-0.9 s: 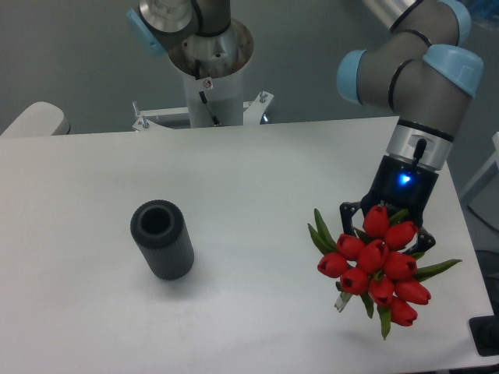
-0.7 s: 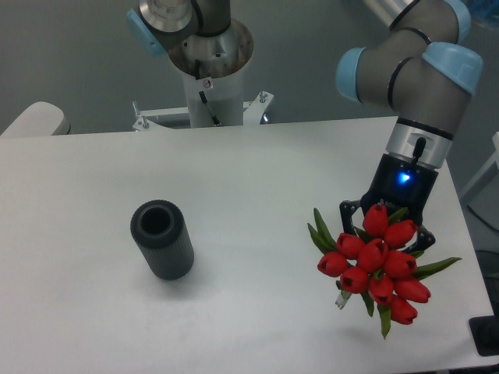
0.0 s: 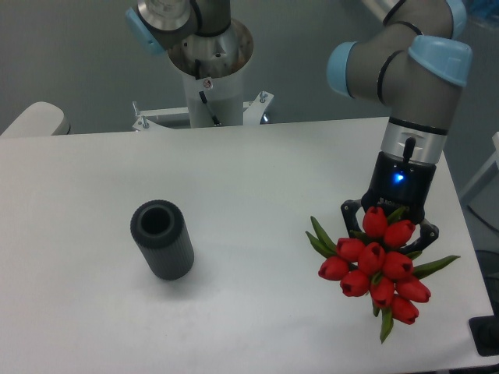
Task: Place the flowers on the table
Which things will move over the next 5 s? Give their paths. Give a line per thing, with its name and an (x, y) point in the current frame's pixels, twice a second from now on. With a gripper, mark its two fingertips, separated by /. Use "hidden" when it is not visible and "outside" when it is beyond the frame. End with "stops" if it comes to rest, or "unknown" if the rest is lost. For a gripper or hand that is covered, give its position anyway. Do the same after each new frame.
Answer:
bouquet of red tulips: (379, 268) (372, 263) (351, 252) (323, 247) (303, 252) (298, 262) (299, 266) stops
gripper: (383, 286)/(366, 280) (393, 275)/(377, 270) (381, 258)/(369, 251) (349, 240)/(339, 232) (320, 251)/(311, 243) (322, 259)/(309, 247) (346, 282)/(314, 256) (405, 287)/(364, 258) (448, 280)/(404, 250) (461, 273)/(418, 242) (453, 274)/(411, 243)

